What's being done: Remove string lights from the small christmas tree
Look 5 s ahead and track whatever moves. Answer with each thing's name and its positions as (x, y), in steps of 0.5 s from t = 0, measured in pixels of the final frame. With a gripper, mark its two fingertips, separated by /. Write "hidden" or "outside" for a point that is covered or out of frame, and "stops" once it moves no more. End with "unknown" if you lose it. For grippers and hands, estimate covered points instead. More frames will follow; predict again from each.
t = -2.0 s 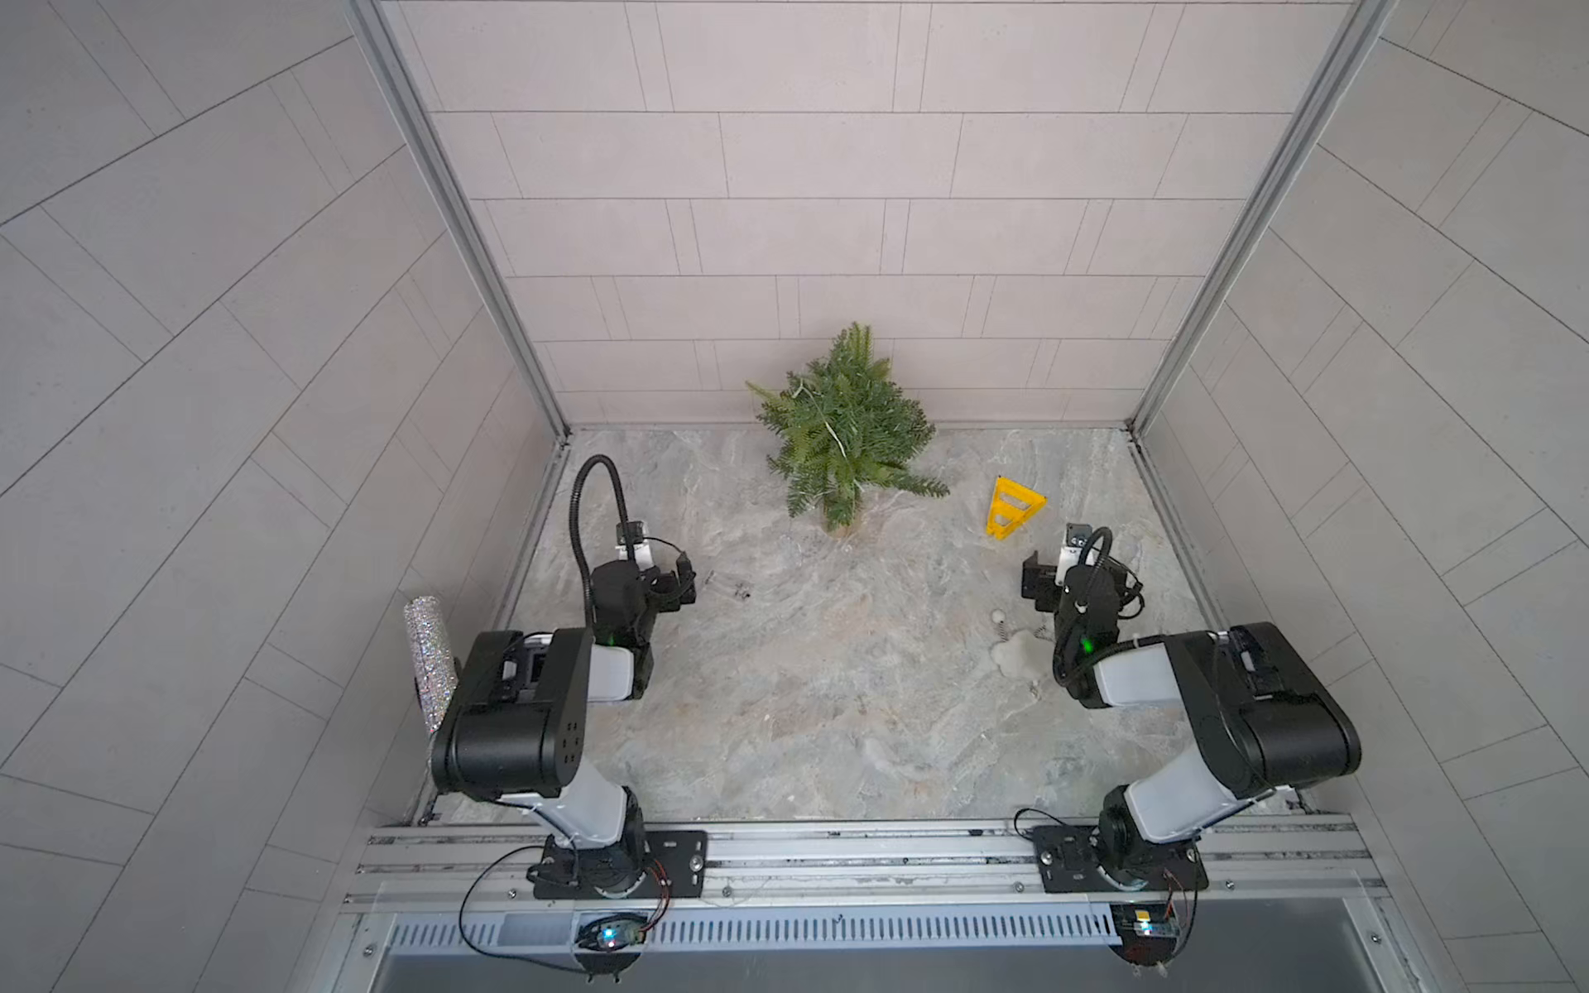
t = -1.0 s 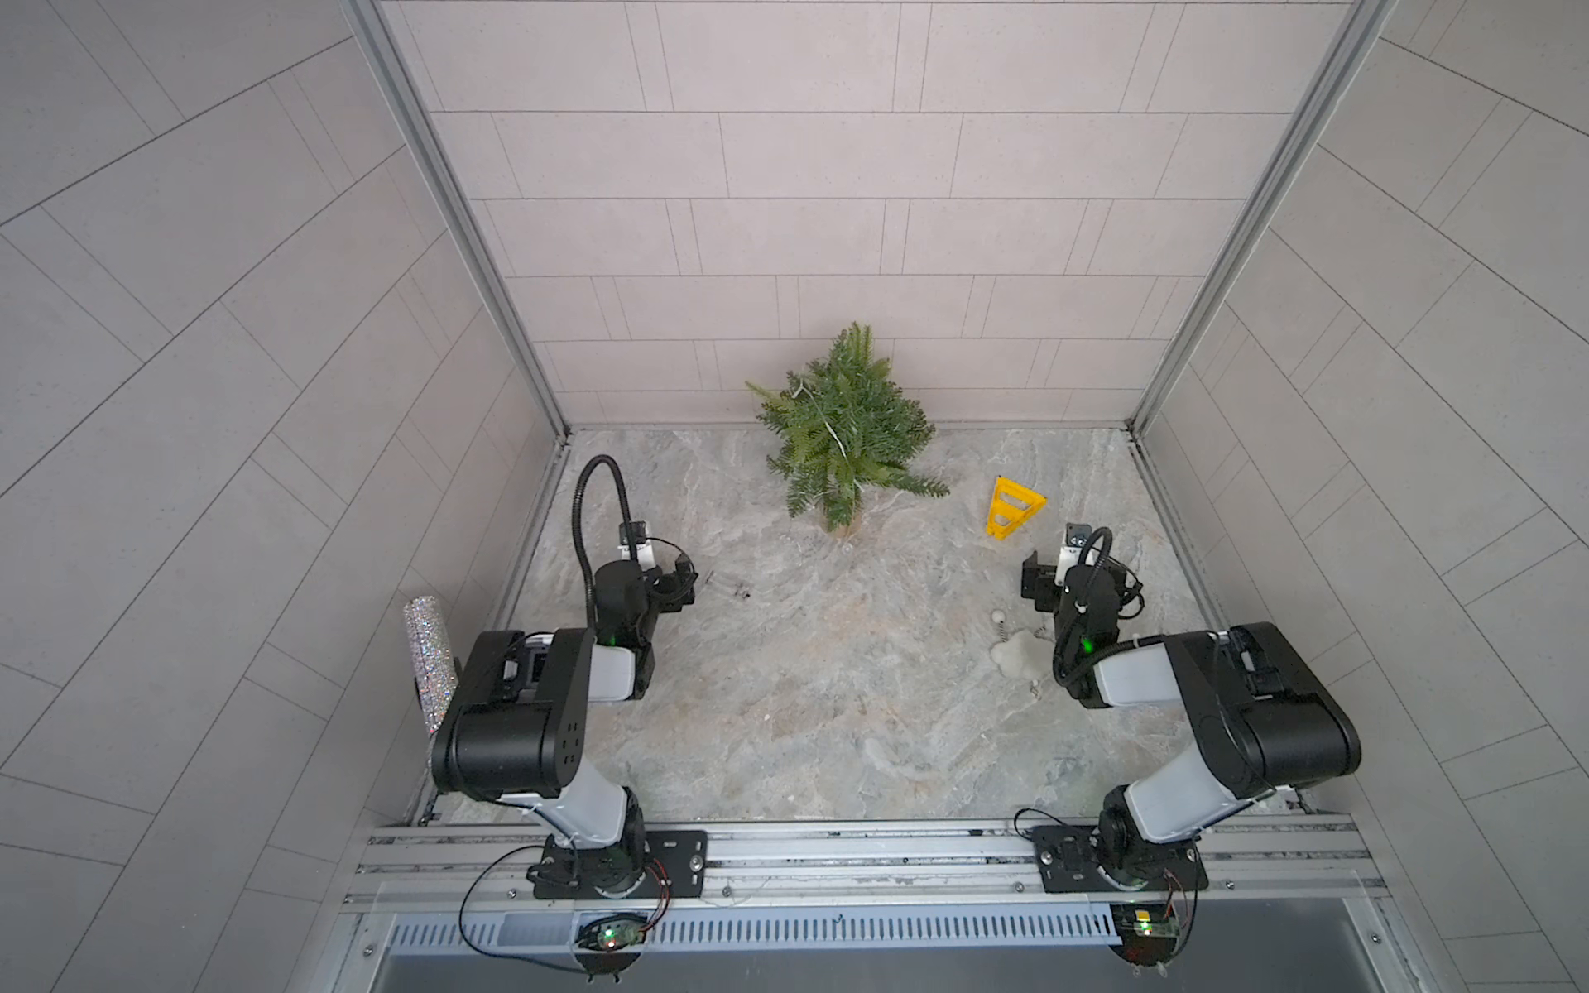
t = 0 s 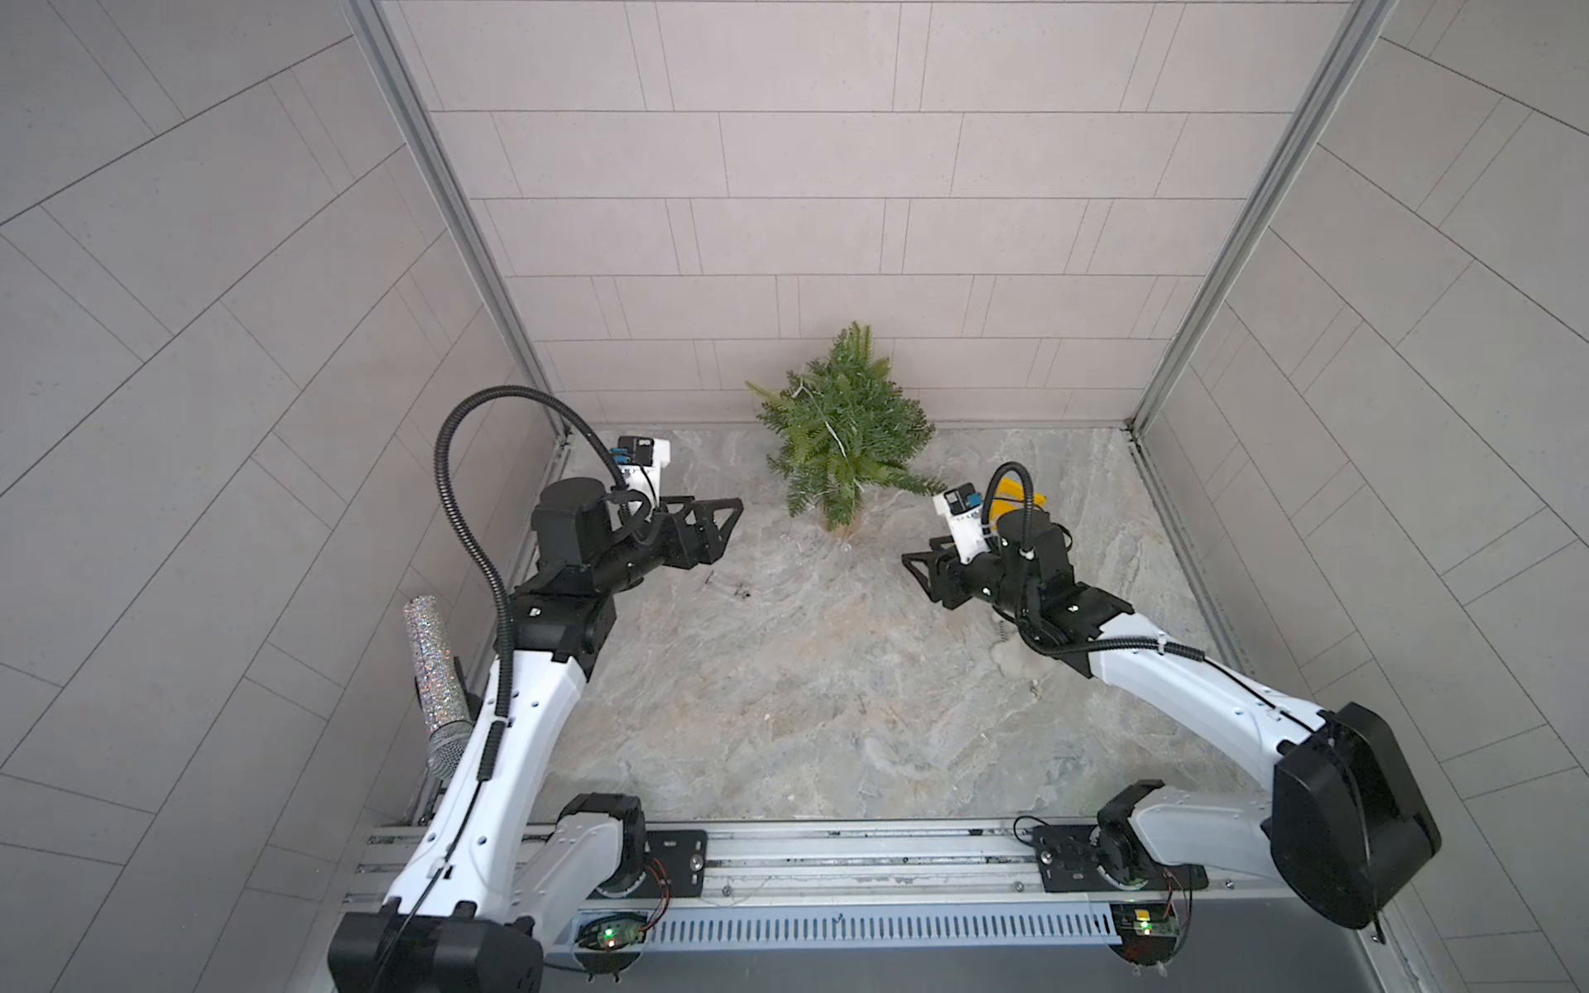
thin wire string lights: (832, 427) (832, 427) (832, 427) (832, 427) (832, 428) (832, 429) (834, 429) (834, 423) (828, 405) (827, 390) (817, 368)
left gripper: (695, 499)/(742, 504) (735, 526)/(772, 549) (737, 529)/(772, 556) (737, 531)/(772, 558) (737, 532)/(772, 559) (737, 534)/(772, 561) (737, 534)/(772, 561) (737, 532)/(772, 559) (735, 499)/(772, 524) (731, 478)/(770, 503) (715, 418)/(759, 433)
right gripper: (901, 556)/(934, 541) (866, 529)/(894, 511) (846, 516)/(866, 501) (844, 505)/(862, 490) (847, 503)/(858, 493) (851, 502)/(857, 496) (862, 495)/(867, 490) (862, 481)/(867, 476) (838, 423)/(843, 418) (832, 372)/(837, 367) (819, 326)/(824, 321)

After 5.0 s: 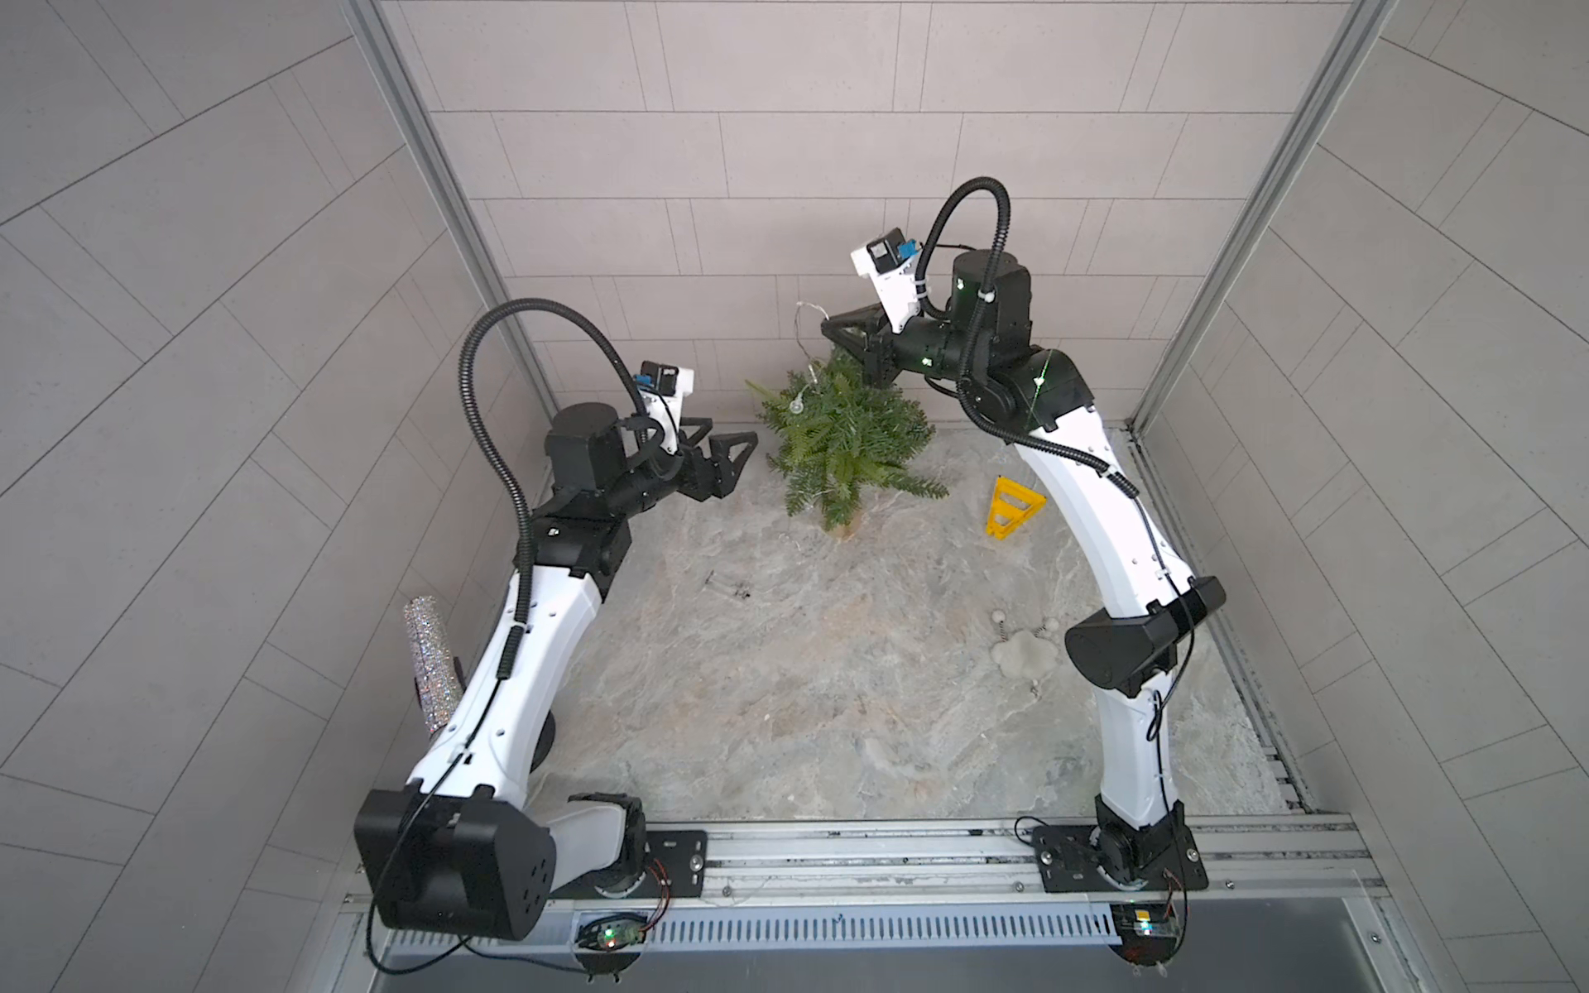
thin wire string lights: (817, 370) (815, 348) (811, 333) (817, 316) (834, 306) (857, 296) (887, 300) (887, 314) (894, 299) (907, 278) (927, 278)
left gripper: (713, 422)/(757, 437) (756, 363)/(789, 380) (767, 368)/(797, 387) (767, 409)/(795, 428) (769, 439)/(797, 455) (772, 461)/(802, 478) (770, 471)/(802, 488) stops
right gripper: (819, 328)/(824, 323) (815, 296)/(820, 291) (813, 277)/(818, 272) (829, 253)/(834, 248) (861, 234)/(868, 229) (896, 240)/(904, 235) (934, 245)/(941, 240) (924, 269)/(932, 264) (941, 241)/(949, 236) (986, 188)/(994, 185) (1019, 201)/(1026, 196)

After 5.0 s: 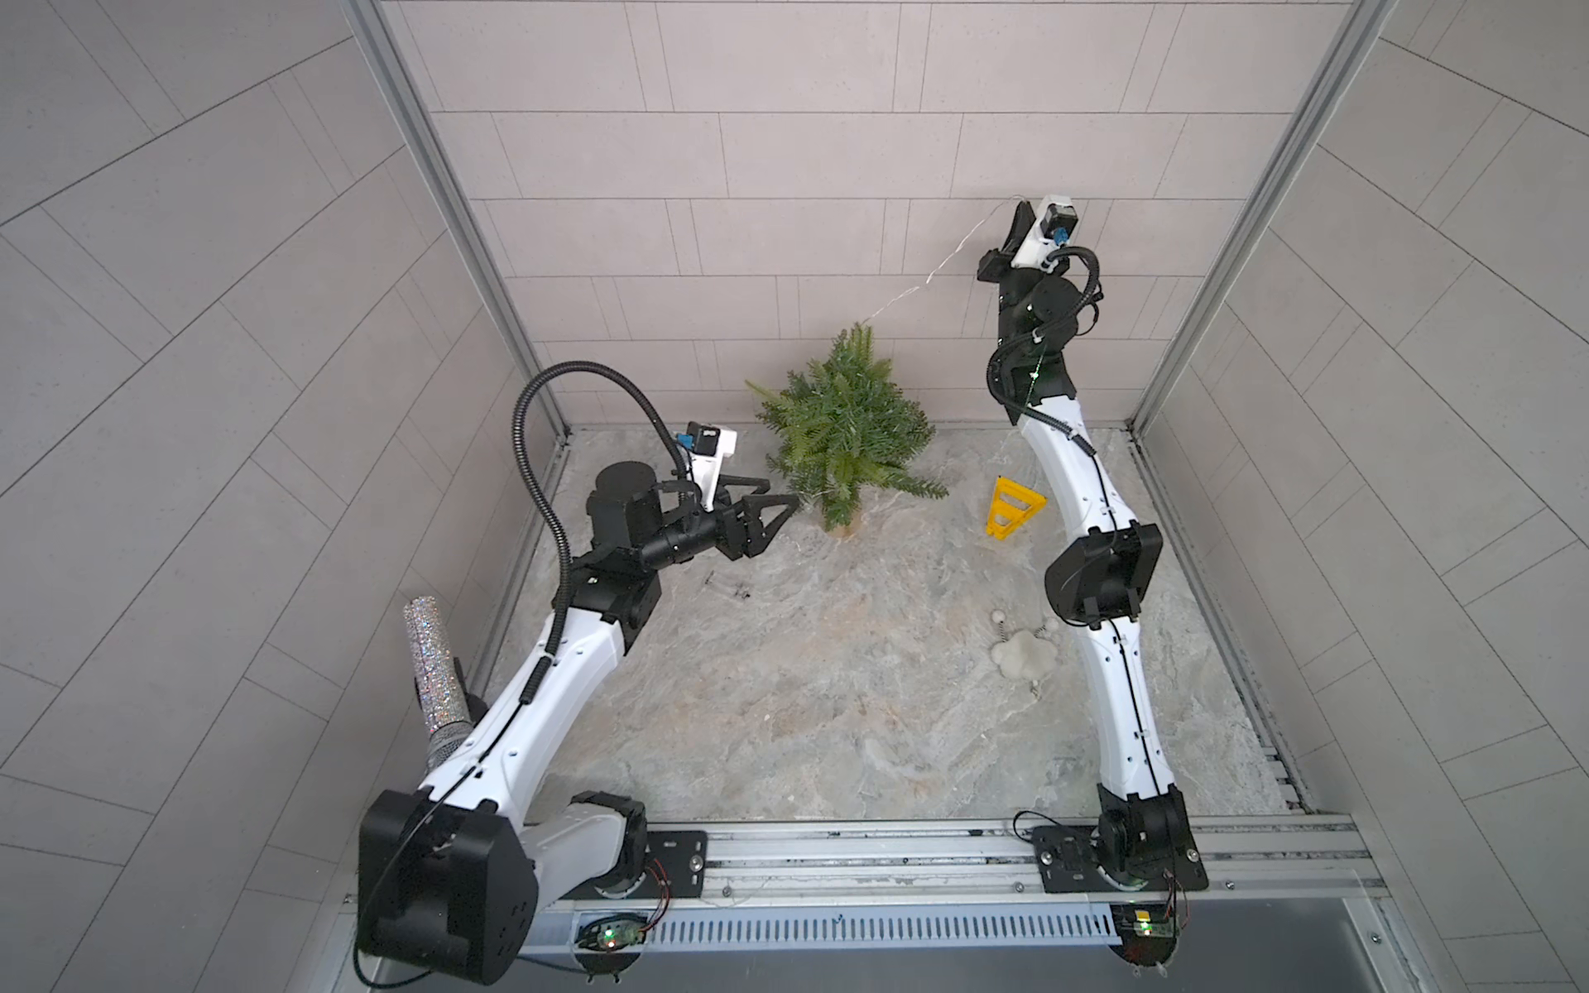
thin wire string lights: (929, 278) (894, 318) (919, 328) (936, 331) (946, 336) (945, 343) (944, 345) (946, 344) (952, 325) (956, 293) (946, 308)
left gripper: (770, 482)/(802, 499) (767, 489)/(799, 506) (777, 494)/(807, 511) (774, 492)/(805, 510) (779, 468)/(809, 485) (803, 414)/(829, 428) (834, 385)/(857, 396) (835, 374)/(851, 382) stops
right gripper: (1020, 204)/(1028, 199) (938, 268)/(946, 266) (981, 290)/(988, 288) (1019, 314)/(1027, 311) (1042, 333)/(1049, 330) (1039, 344)/(1047, 342) (1034, 350)/(1042, 348) (1035, 337)/(1042, 334) (1043, 281)/(1051, 276) (1046, 213)/(1056, 209) (1013, 238)/(1020, 236)

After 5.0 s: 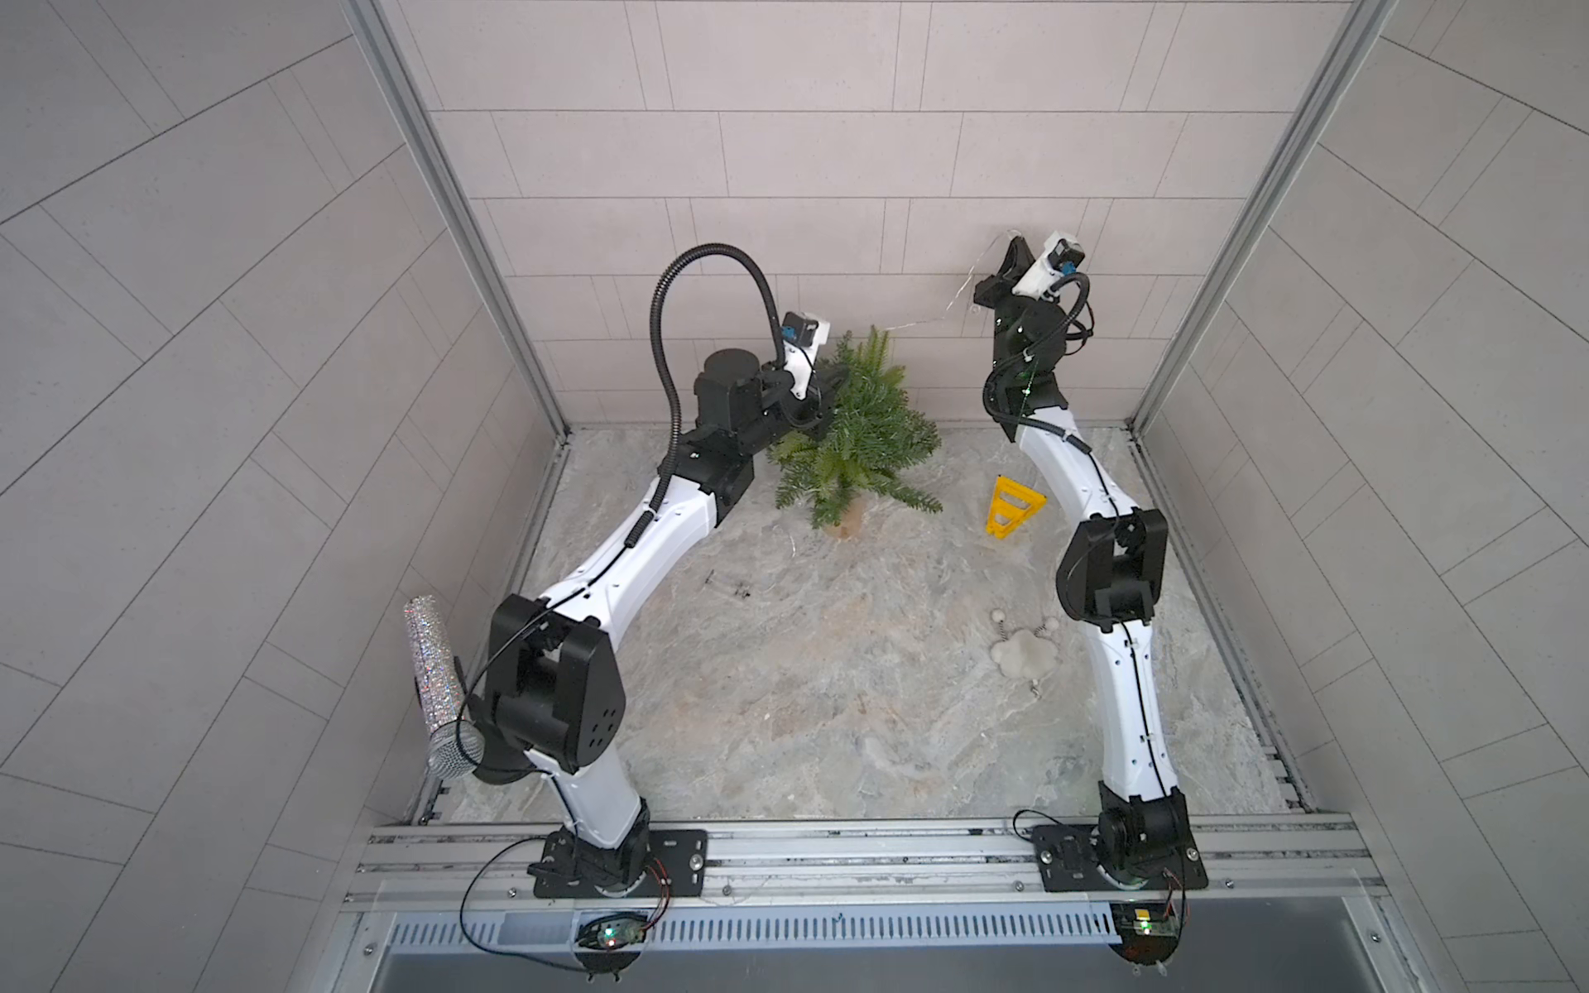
thin wire string lights: (946, 308) (951, 346) (938, 387) (919, 395) (916, 397) (915, 396) (911, 393) (911, 385) (912, 377) (921, 388) (941, 397)
right gripper: (1013, 238)/(1020, 236) (1028, 318)/(1045, 317) (1010, 382)/(1043, 385) (901, 345)/(921, 330) (884, 353)/(901, 335) (885, 356)/(896, 343) (883, 347)/(888, 340) (892, 318)/(897, 311) (898, 295)/(905, 290) (931, 327)/(938, 322) (987, 344)/(994, 339)

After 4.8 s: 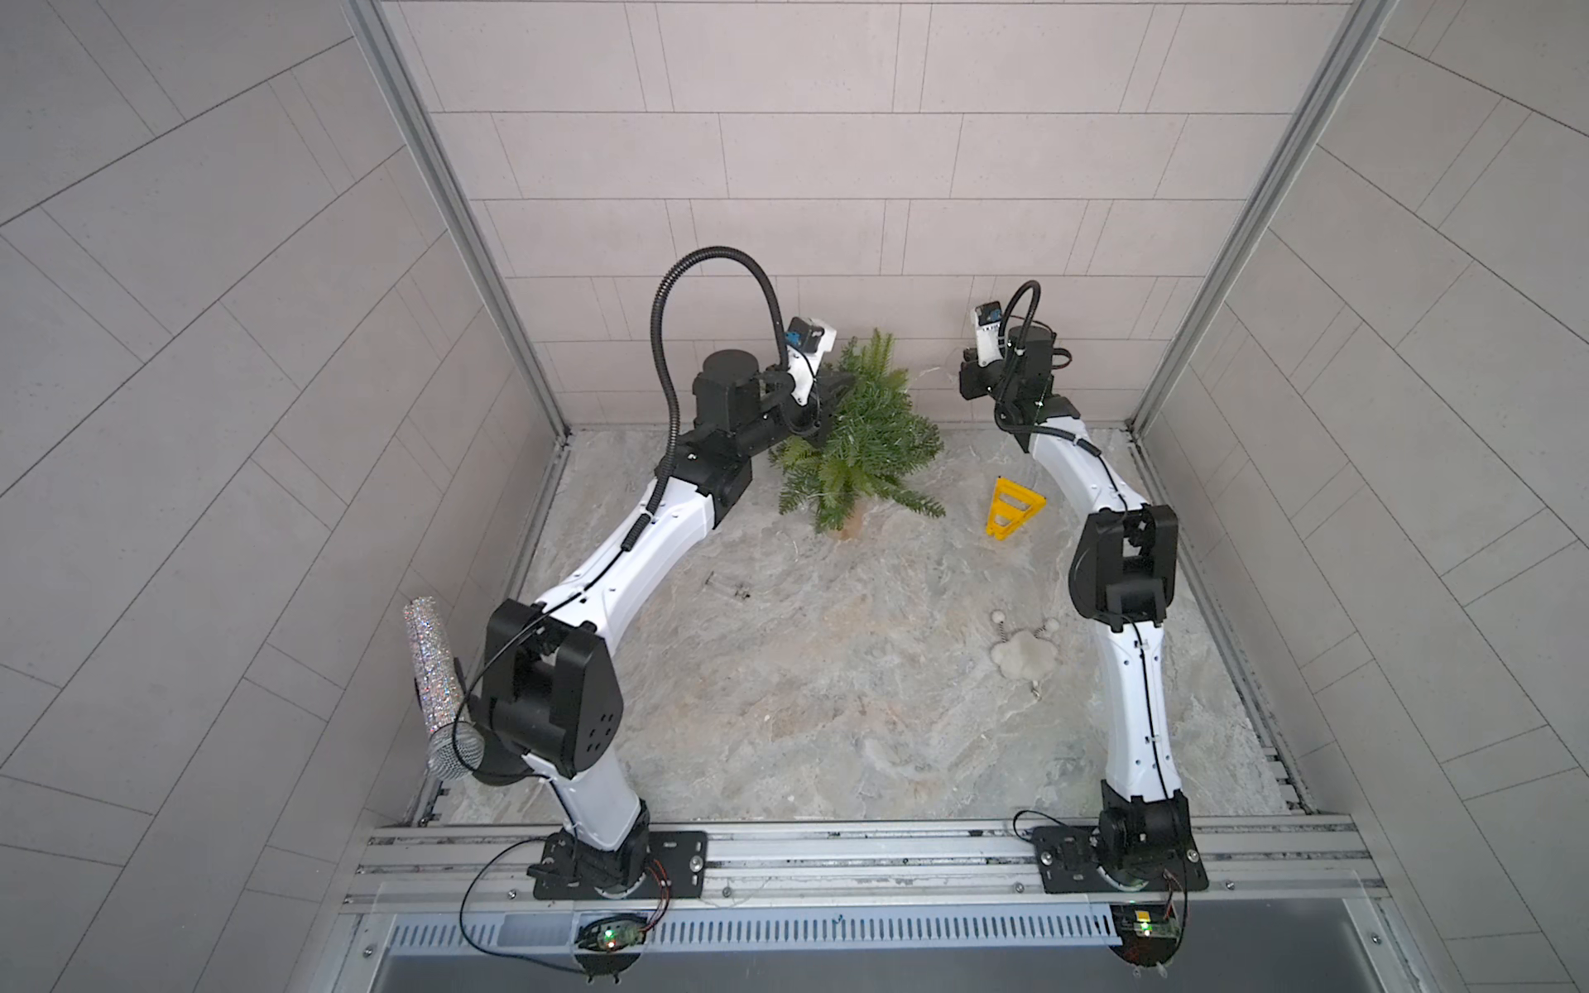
thin wire string lights: (931, 397) (953, 399) (964, 410) (974, 427) (974, 444) (956, 447) (933, 445) (929, 442) stops
right gripper: (963, 353)/(971, 348) (1015, 340)/(1022, 335) (1037, 365)/(1044, 360) (1054, 414)/(1063, 409) (1045, 471)/(1057, 464) (995, 479)/(1012, 467) (931, 463)/(950, 444) (921, 454)/(936, 432) (926, 449)/(936, 435) (932, 442)/(938, 435) (936, 423)/(942, 418)

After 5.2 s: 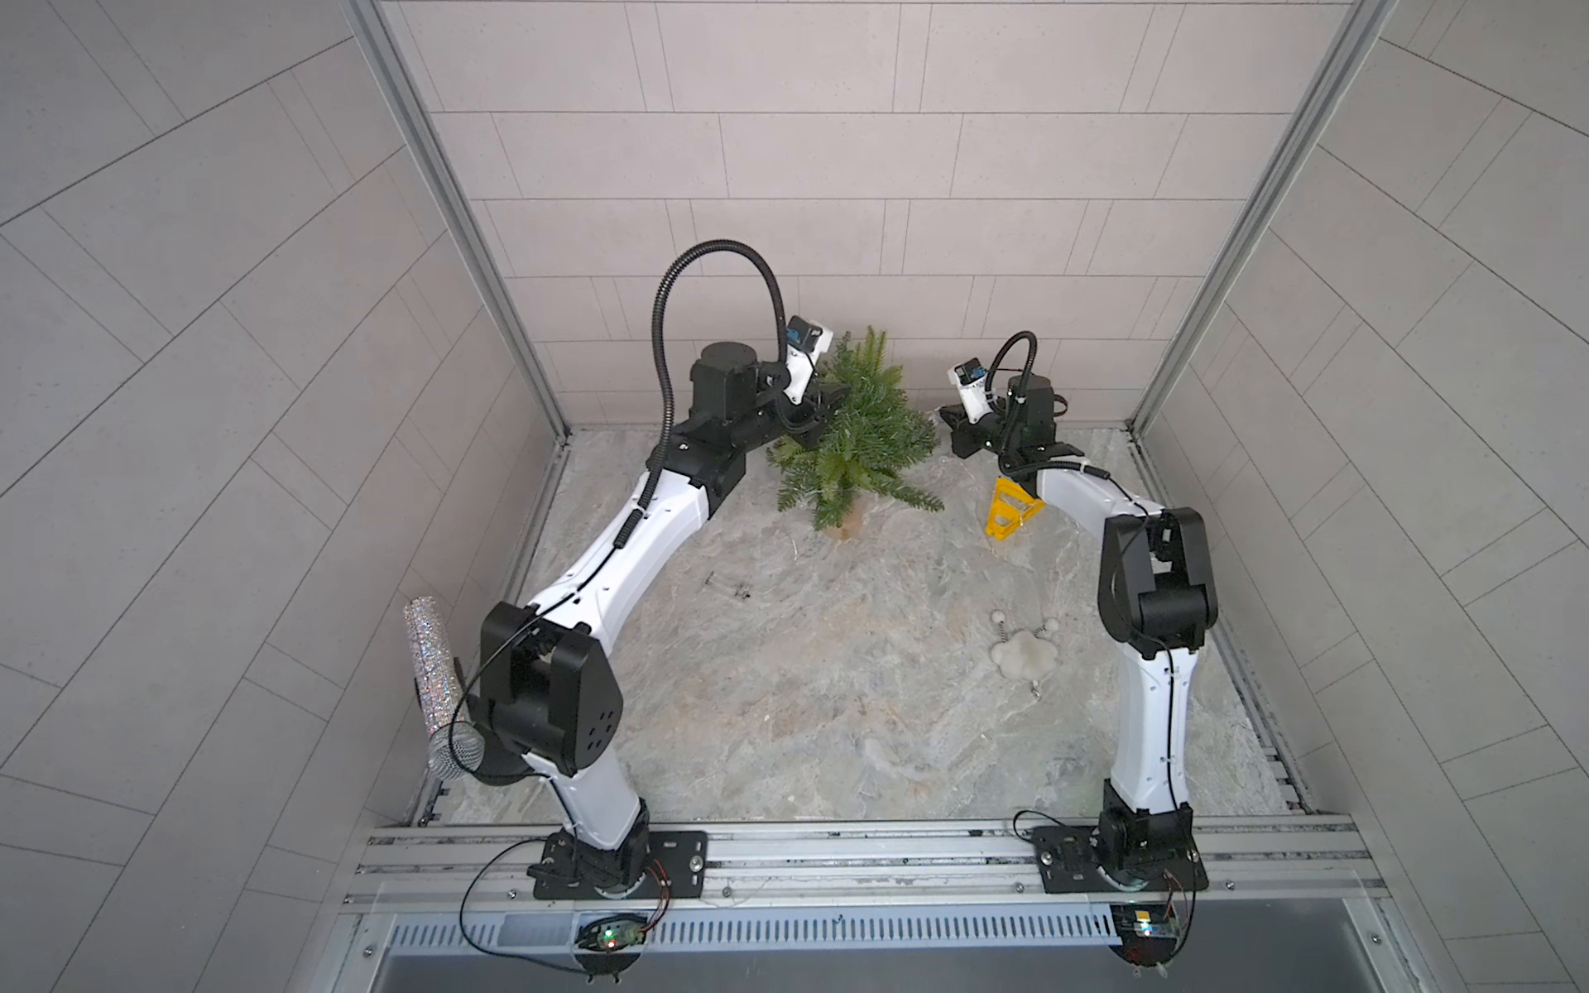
thin wire string lights: (929, 427) (931, 417) (937, 420) (945, 433) (946, 458) (948, 479) (951, 485) (953, 483) (957, 493) (951, 512) (942, 522)
left gripper: (827, 367)/(852, 390) (823, 370)/(848, 395) (810, 386)/(836, 408) (788, 420)/(817, 436) (787, 478)/(819, 495) (826, 502)/(856, 525) (837, 506)/(866, 528) (836, 504)/(865, 526) (836, 505)/(863, 528) (848, 507)/(874, 535) (881, 510)/(902, 550)
right gripper: (938, 412)/(944, 407) (946, 396)/(952, 391) (952, 397)/(960, 392) (962, 415)/(969, 410) (959, 452)/(964, 447) (961, 461)/(965, 456) (961, 473)/(969, 468) (960, 464)/(967, 459) (967, 481)/(975, 476) (955, 516)/(962, 511) (943, 523)/(949, 518)

